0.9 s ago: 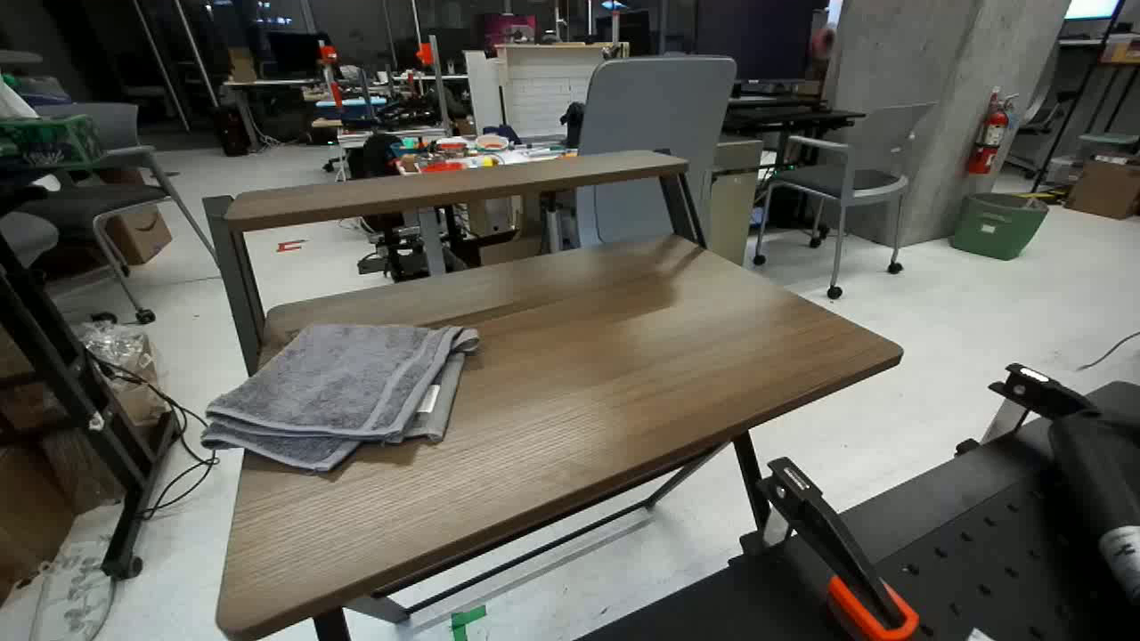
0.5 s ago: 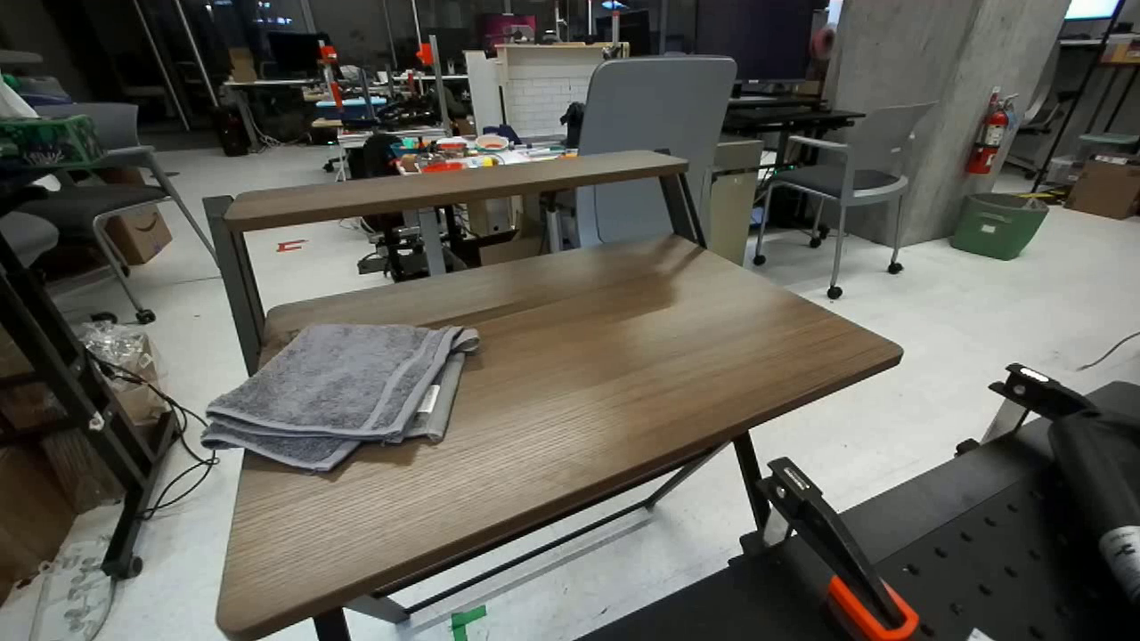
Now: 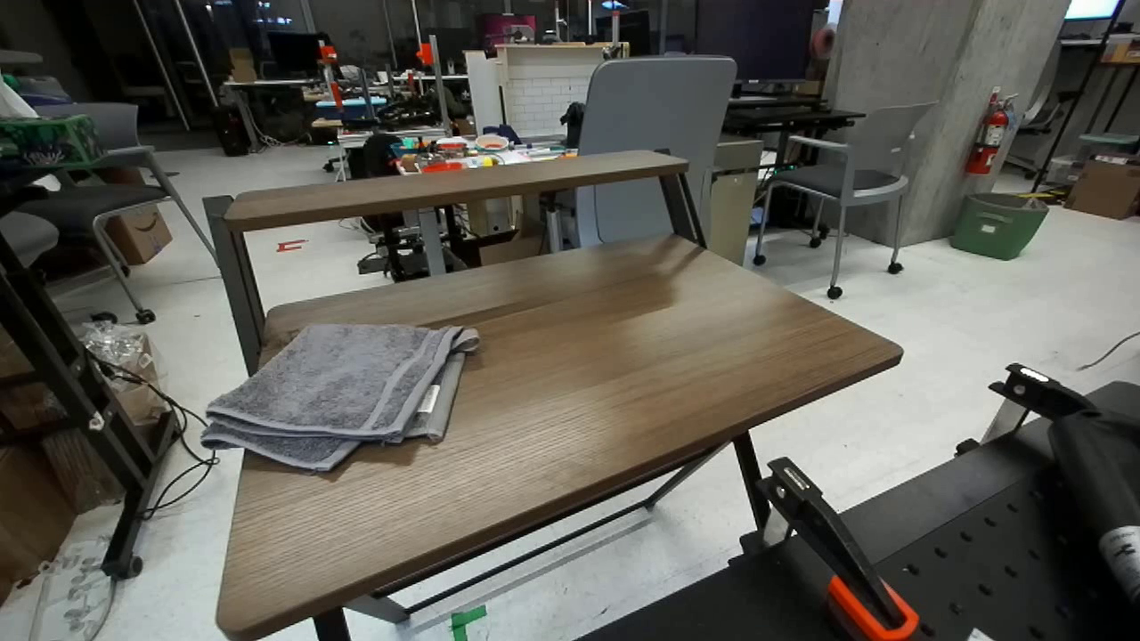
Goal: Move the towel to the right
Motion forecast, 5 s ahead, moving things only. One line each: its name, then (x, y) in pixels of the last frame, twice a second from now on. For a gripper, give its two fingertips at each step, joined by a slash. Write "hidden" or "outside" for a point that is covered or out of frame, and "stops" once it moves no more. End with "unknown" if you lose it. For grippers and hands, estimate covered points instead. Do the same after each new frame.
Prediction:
gray folded towel: (344, 390) (344, 390) (344, 390) (344, 390) (344, 390) (344, 390) (344, 390) (344, 390) (344, 389) (344, 389) (369, 382)
black two-finger gripper: outside outside outside (718, 160)/(832, 155) (672, 183)/(784, 180) (598, 242)/(708, 233) (525, 300)/(633, 285) (455, 346)/(562, 327) (395, 367)/(501, 346) (334, 389)/(441, 366) (324, 395)/(427, 372)

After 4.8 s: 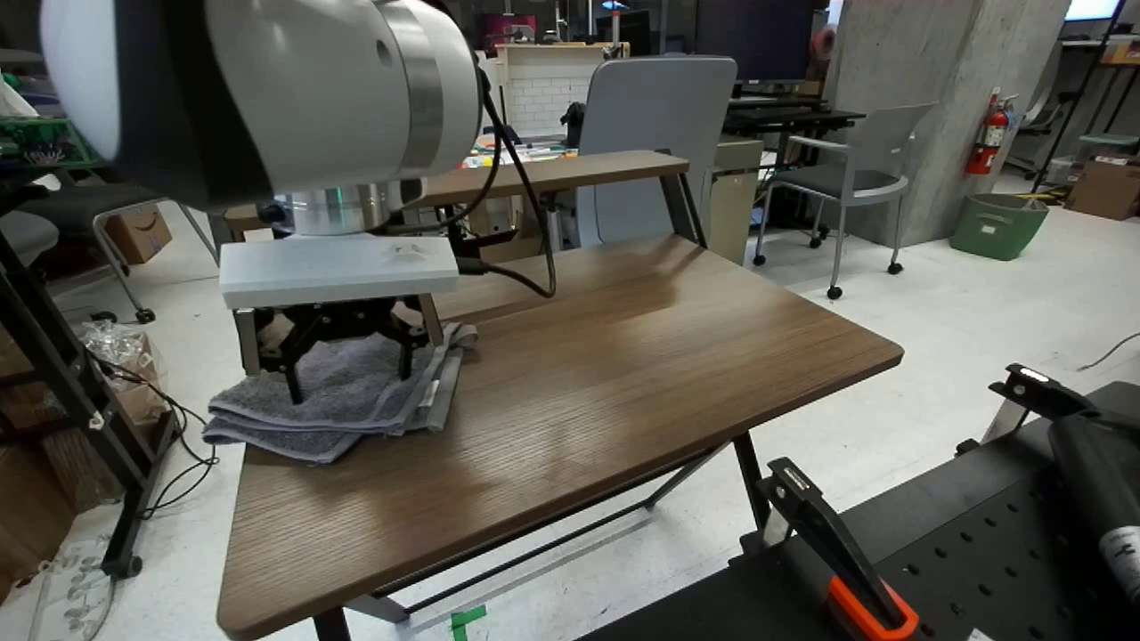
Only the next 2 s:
gray folded towel: (344, 388) (407, 373) (470, 357) (540, 348) (614, 342)
black two-finger gripper: (297, 402)/(404, 377) (363, 384)/(461, 363) (428, 365)/(519, 349) (502, 345)/(589, 332) (581, 322)/(668, 314)

